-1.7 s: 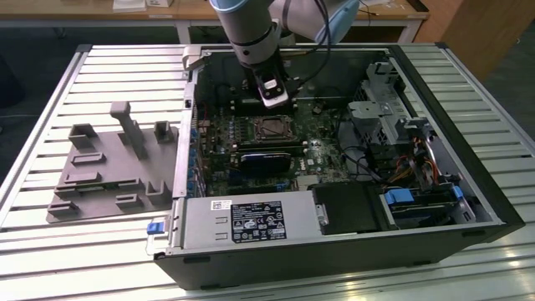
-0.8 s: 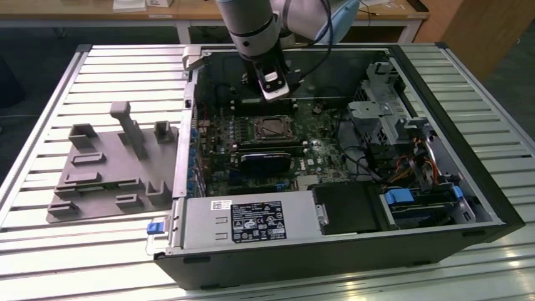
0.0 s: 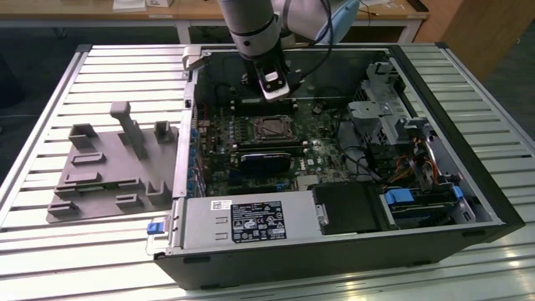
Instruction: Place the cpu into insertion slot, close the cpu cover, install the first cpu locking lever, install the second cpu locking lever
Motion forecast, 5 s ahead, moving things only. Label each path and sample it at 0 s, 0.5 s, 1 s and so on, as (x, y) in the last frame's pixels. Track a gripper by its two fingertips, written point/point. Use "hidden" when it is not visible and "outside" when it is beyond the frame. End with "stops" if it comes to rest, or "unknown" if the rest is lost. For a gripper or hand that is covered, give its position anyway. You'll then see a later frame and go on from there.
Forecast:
gripper: (278, 109)/(278, 109) (279, 112)/(279, 112) (278, 115)/(278, 115) (276, 118)/(276, 118) (276, 121)/(276, 121) (277, 124)/(277, 124) (278, 128)/(278, 128) stops

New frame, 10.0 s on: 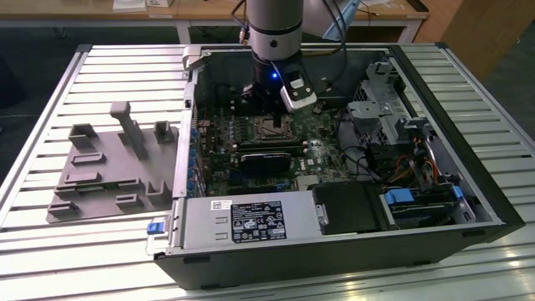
gripper: (278, 128)/(277, 128) (278, 130)/(278, 130) (278, 132)/(278, 132) (278, 135)/(278, 135) (277, 136)/(277, 136) (274, 137)/(273, 137) (273, 137)/(273, 137) (273, 136)/(273, 136) (272, 137)/(272, 137) stops

